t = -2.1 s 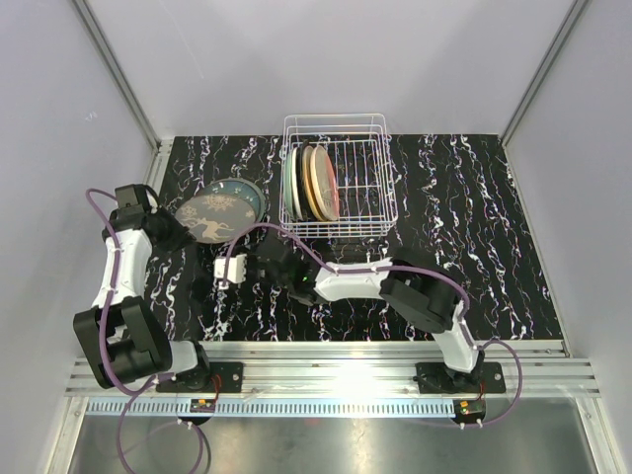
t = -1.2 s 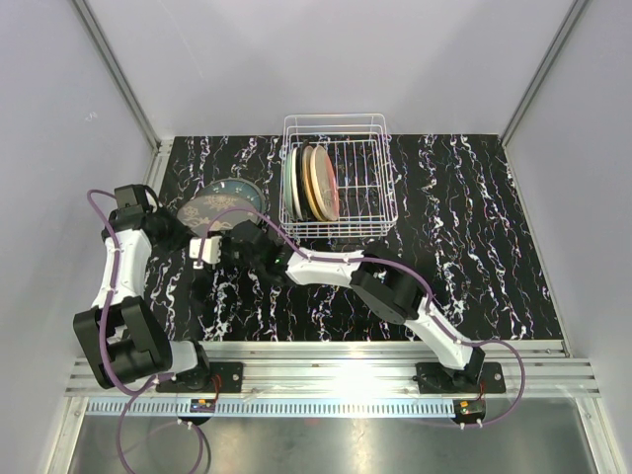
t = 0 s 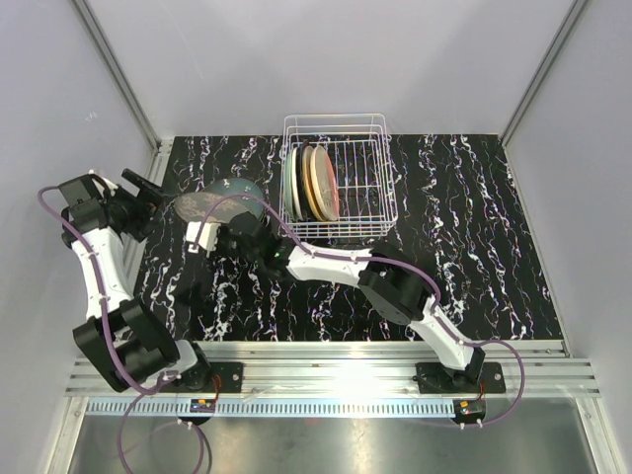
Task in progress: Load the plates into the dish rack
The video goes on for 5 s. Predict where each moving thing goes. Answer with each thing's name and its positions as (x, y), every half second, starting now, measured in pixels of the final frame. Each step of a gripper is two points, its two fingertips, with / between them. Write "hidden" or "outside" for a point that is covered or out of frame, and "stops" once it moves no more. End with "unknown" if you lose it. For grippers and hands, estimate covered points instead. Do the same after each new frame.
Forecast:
grey plate with deer pattern: (211, 208) (213, 200) (221, 184) (263, 149) (331, 137) (337, 155) (335, 169) (337, 181) stops
robot's left gripper: (160, 221)/(174, 193) (159, 226)/(174, 198) (163, 229)/(179, 202) (173, 214)/(199, 193) (184, 193)/(214, 178) (186, 203)/(213, 186) (188, 204)/(215, 186) (188, 205)/(215, 187) (186, 206)/(213, 188) (182, 208)/(209, 191) (175, 218)/(202, 198)
robot's right gripper: (209, 232)/(209, 232) (209, 221)/(209, 221) (219, 204)/(219, 204) (270, 165)/(270, 165) (345, 145)/(345, 145) (333, 155)/(333, 155) (325, 157)/(325, 157) (333, 170)/(333, 170) (325, 166)/(335, 165) (319, 160)/(345, 156) (344, 167)/(374, 162)

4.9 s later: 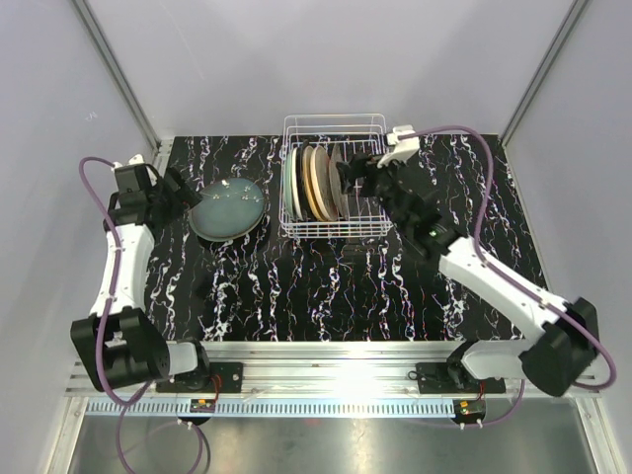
dark teal speckled plate: (227, 208) (227, 208) (228, 208) (228, 207) (229, 206) (222, 209) (216, 209) stops
robot's left gripper: (173, 216)/(200, 196) (189, 229)/(208, 211) (196, 229)/(209, 217) (199, 230)/(206, 224) (201, 228)/(203, 226) (191, 226)/(193, 225) (185, 223)/(186, 222) (180, 218)/(181, 217) (181, 213)/(181, 212) (182, 210)/(183, 209) (177, 210)/(189, 198)
robot's right gripper: (339, 162)/(369, 157) (364, 195)/(379, 191) (366, 202)/(379, 198) (364, 201)/(377, 197) (358, 204)/(368, 199) (282, 236)/(293, 219) (236, 249)/(245, 225) (223, 253)/(228, 227) (211, 243)/(216, 218) (213, 227)/(214, 225) (214, 228)/(215, 225)

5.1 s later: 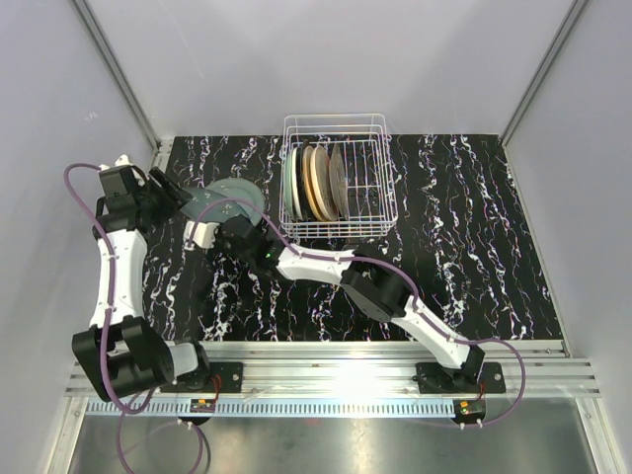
dark teal speckled plate: (213, 207) (211, 199) (224, 183) (274, 169) (323, 168) (362, 169) (355, 159) (354, 161) (354, 159) (350, 155) (350, 165)
robot's left gripper: (174, 209)/(189, 195) (141, 214)/(167, 189) (142, 216)/(167, 191) (148, 216)/(173, 192) (157, 213)/(181, 190) (162, 213)/(186, 191) (165, 214)/(188, 191) stops
robot's right gripper: (214, 228)/(215, 226) (215, 224)/(216, 222) (232, 217)/(234, 214) (285, 197)/(287, 194) (386, 173)/(389, 172) (360, 181)/(362, 180) (349, 169)/(352, 168) (347, 169)/(350, 169) (348, 168)/(351, 167) (344, 164)/(346, 164) (345, 181)/(348, 180)

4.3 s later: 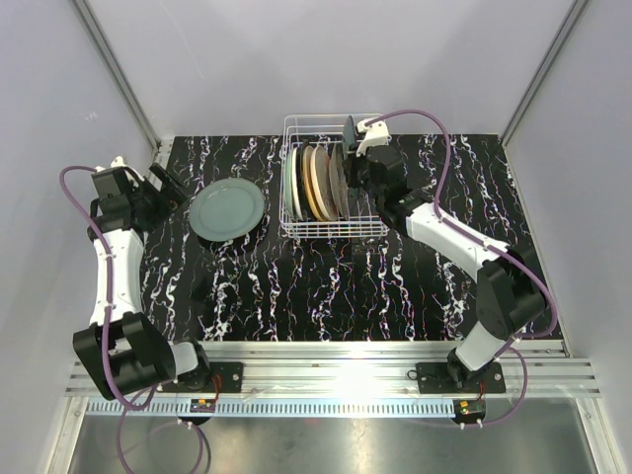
dark teal speckled plate: (351, 152) (350, 162) (350, 171) (350, 179) stops
plain grey-green plate: (227, 209) (227, 209) (227, 209) (227, 209) (227, 209) (227, 209) (227, 209) (227, 209) (225, 210) (219, 216) (209, 216)
robot's left gripper: (168, 214)/(191, 192) (169, 214)/(192, 192) (169, 214)/(193, 192) (170, 215)/(193, 193) (166, 219)/(190, 196) (176, 227)/(197, 204) (192, 238)/(207, 215) (198, 240)/(209, 221) (202, 234)/(206, 228) (195, 237)/(199, 231) (180, 227)/(181, 226)
robot's right gripper: (344, 162)/(347, 161) (345, 174)/(347, 174) (345, 185)/(348, 184) (340, 178)/(348, 177) (338, 165)/(354, 162) (328, 154)/(344, 148) (335, 177)/(350, 167) (335, 194)/(349, 185) (336, 195)/(349, 187) (335, 200)/(347, 191) (311, 217)/(323, 205)

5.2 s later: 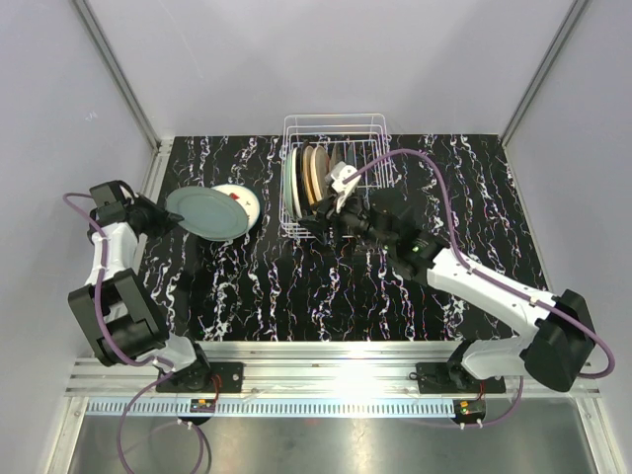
plain grey-green plate: (206, 213) (200, 210) (202, 206) (207, 204) (214, 208) (217, 211) (226, 229) (243, 234) (292, 190) (380, 128) (376, 152)
robot's left gripper: (180, 218)/(180, 218) (173, 211)/(174, 210) (171, 205)/(171, 205) (179, 212)/(179, 211) (184, 211)/(184, 211) (186, 206)/(189, 198) (164, 178)/(177, 151) (157, 180)/(175, 155) (180, 217)/(200, 195) (177, 224)/(200, 204) (175, 224)/(200, 204)
robot's right gripper: (300, 220)/(310, 207) (279, 235)/(288, 219) (230, 250)/(238, 227) (216, 250)/(221, 226) (219, 231)/(220, 227) (219, 234)/(220, 231) (229, 257)/(230, 255) (248, 261)/(249, 258) (298, 215)/(300, 212) (379, 149)/(382, 148) (374, 155)/(377, 154)

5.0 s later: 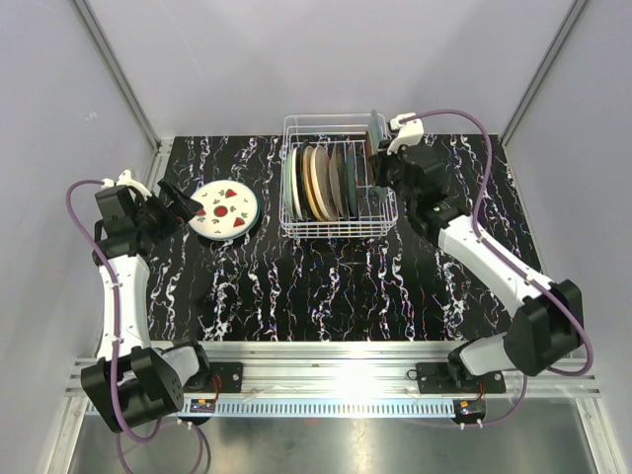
plain grey-green plate: (375, 155) (369, 159) (366, 170) (366, 174) (366, 178) stops
robot's left gripper: (175, 224)/(200, 204) (175, 224)/(200, 204) (175, 224)/(200, 204) (176, 224)/(201, 205) (178, 225)/(202, 206) (178, 225)/(202, 206) (177, 227)/(201, 207) (169, 231)/(195, 210) (177, 244)/(200, 222) (181, 235)/(198, 218) (186, 235)/(197, 223)
robot's right gripper: (372, 156)/(375, 156) (364, 157)/(366, 156) (362, 168)/(364, 167) (361, 173)/(363, 173) (360, 176)/(362, 176) (357, 174)/(363, 174) (359, 164)/(370, 163) (367, 159)/(380, 156) (374, 185)/(388, 182) stops

